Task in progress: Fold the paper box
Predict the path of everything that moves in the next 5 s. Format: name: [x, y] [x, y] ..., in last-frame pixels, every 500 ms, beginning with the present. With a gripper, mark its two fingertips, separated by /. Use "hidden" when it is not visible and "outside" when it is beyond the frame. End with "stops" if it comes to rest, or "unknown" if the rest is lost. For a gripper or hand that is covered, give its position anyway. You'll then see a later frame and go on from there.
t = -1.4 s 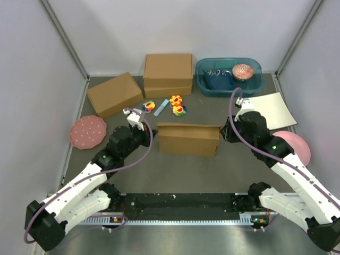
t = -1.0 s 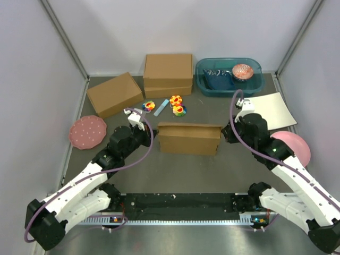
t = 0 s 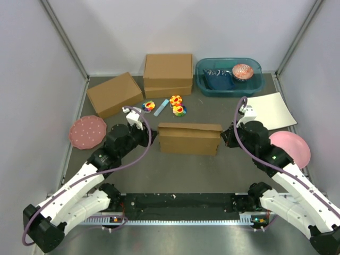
robot's left gripper: [154, 130]/[158, 131] [158, 129]/[159, 129] [159, 129]/[159, 129] [160, 129]/[160, 129] [160, 129]/[160, 129] [160, 129]/[160, 129] [160, 130]/[161, 130] [158, 129]/[161, 130] [159, 127]/[161, 128] stops

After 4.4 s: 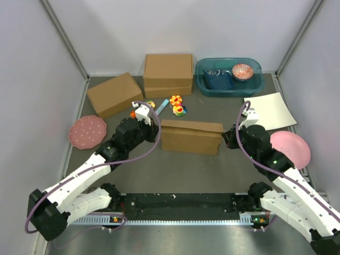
brown cardboard box: [191, 137] [191, 137] [192, 137] [192, 137] [192, 137] [192, 137] [190, 138] [189, 154] [188, 168] [188, 170] [184, 147]
robot's left gripper: [160, 127]/[160, 127] [161, 127]/[161, 127] [161, 127]/[161, 127] [161, 127]/[161, 127] [150, 126]/[155, 127] [161, 114]/[162, 115] [164, 128]/[164, 128] [149, 140]/[156, 145] [145, 146]/[159, 149] [157, 164]/[168, 166] [157, 144]/[166, 143]
robot's right gripper: [223, 134]/[223, 134] [223, 134]/[223, 134] [226, 131]/[229, 131] [222, 130]/[222, 130] [220, 131]/[220, 131] [220, 131]/[220, 131] [220, 133]/[220, 133] [216, 146]/[224, 143] [210, 153]/[224, 154] [206, 167]/[215, 169] [204, 144]/[210, 146]

